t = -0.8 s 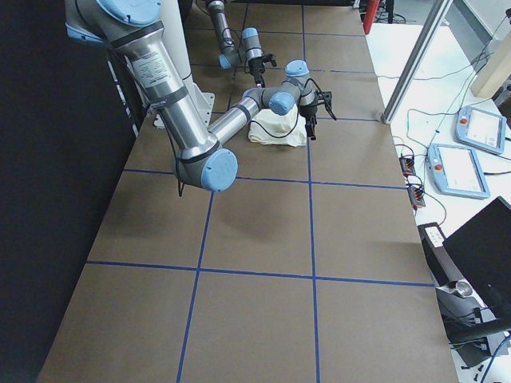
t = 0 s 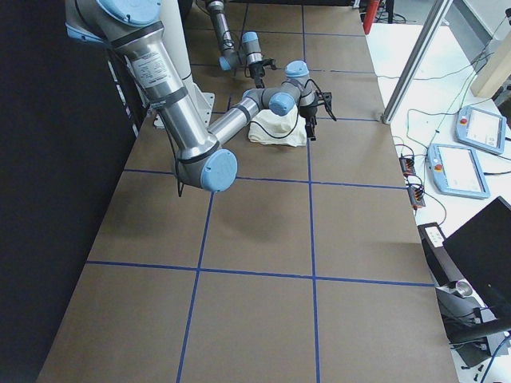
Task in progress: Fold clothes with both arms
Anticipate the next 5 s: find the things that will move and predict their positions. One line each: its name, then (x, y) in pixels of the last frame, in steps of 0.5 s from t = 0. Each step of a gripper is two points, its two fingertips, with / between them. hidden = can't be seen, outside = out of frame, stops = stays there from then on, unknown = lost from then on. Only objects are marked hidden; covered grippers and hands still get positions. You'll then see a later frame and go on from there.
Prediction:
robot's left gripper: (265, 101)/(262, 98) (266, 99)/(263, 95) (272, 83)/(271, 82) (285, 54)/(282, 60) (299, 21)/(292, 30) (293, 1)/(290, 9) outside outside outside stops
robot's right gripper: (315, 125)/(314, 140) (313, 125)/(312, 140) (314, 122)/(313, 138) (324, 144)/(328, 161) (321, 197)/(330, 218) (282, 245)/(287, 271) (271, 249)/(272, 277) (286, 245)/(286, 274) (284, 249)/(284, 278) stops

